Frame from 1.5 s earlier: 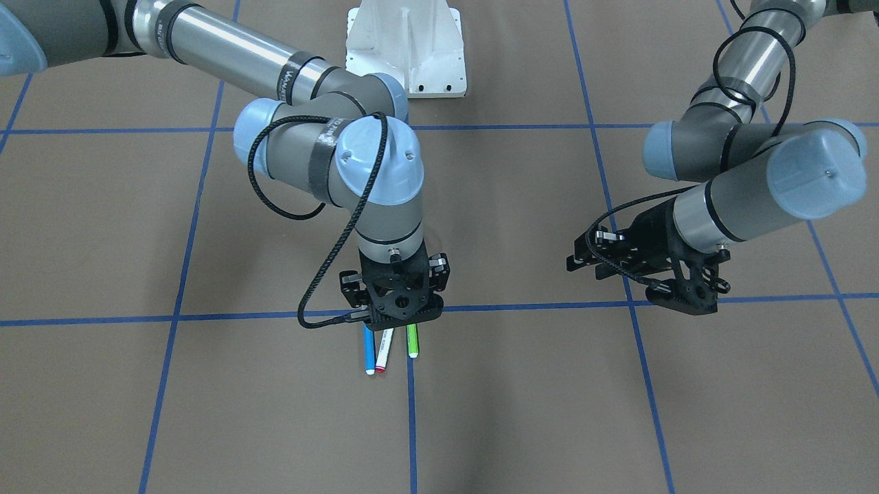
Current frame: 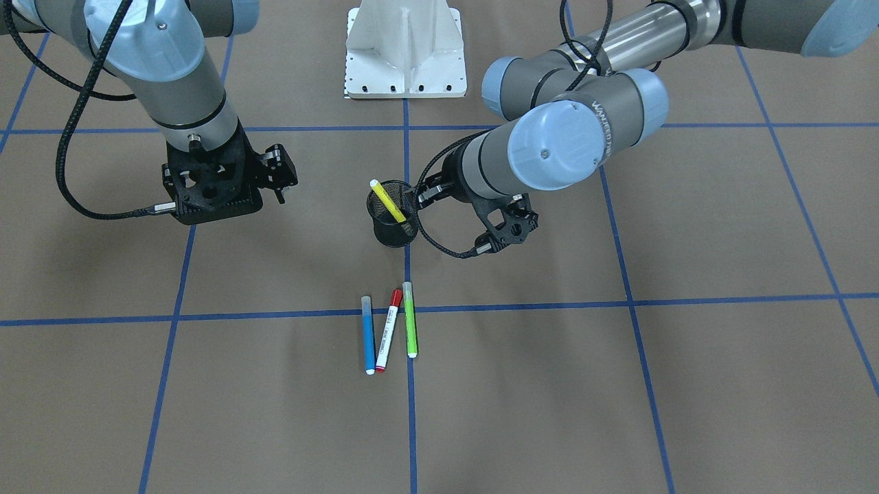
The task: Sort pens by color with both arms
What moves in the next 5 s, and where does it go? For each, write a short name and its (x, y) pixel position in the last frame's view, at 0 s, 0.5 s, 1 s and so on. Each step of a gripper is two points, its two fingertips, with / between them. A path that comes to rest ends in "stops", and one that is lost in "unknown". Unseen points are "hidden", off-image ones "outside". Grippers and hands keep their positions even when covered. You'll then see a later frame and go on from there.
yellow marker pen: (391, 206) (391, 206) (391, 206) hidden hidden hidden hidden hidden hidden hidden (386, 180)
robot's left gripper: (444, 179)/(414, 195) (412, 183)/(378, 201) (409, 185)/(370, 207) (400, 179)/(363, 199) (394, 180)/(363, 196) (390, 180)/(364, 192) (386, 177)/(363, 188) (383, 179)/(366, 187) (381, 180)/(372, 185) (379, 166)/(370, 171) (377, 145)/(367, 149)

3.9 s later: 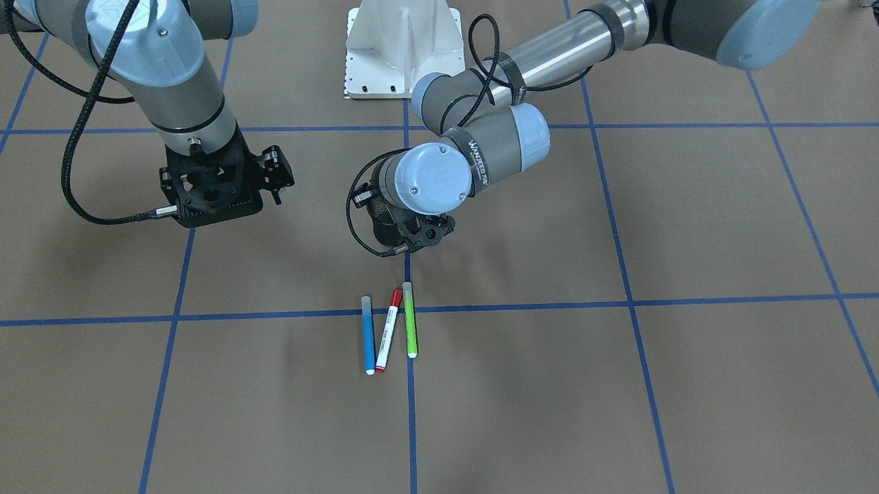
yellow marker pen: hidden hidden (386, 180) (399, 194) (421, 222) (435, 266) (448, 309) (451, 329) (443, 324) stops
robot's left gripper: (381, 180)/(371, 185) (379, 169)/(370, 173) (377, 147)/(368, 151) (382, 133)/(371, 136) (430, 183)/(419, 183) (475, 259)/(464, 258) (473, 301)/(463, 301) (449, 290)/(439, 289) (448, 287)/(427, 284) (506, 306)/(452, 295) (664, 346)/(608, 329)
robot's right gripper: (276, 200)/(214, 214) (276, 201)/(214, 215) (276, 201)/(215, 215) (274, 200)/(212, 214) (271, 200)/(209, 214) (264, 200)/(200, 214) (258, 201)/(194, 215) (257, 202)/(193, 215) (252, 202)/(188, 216) (203, 232)/(132, 247) (26, 318)/outside

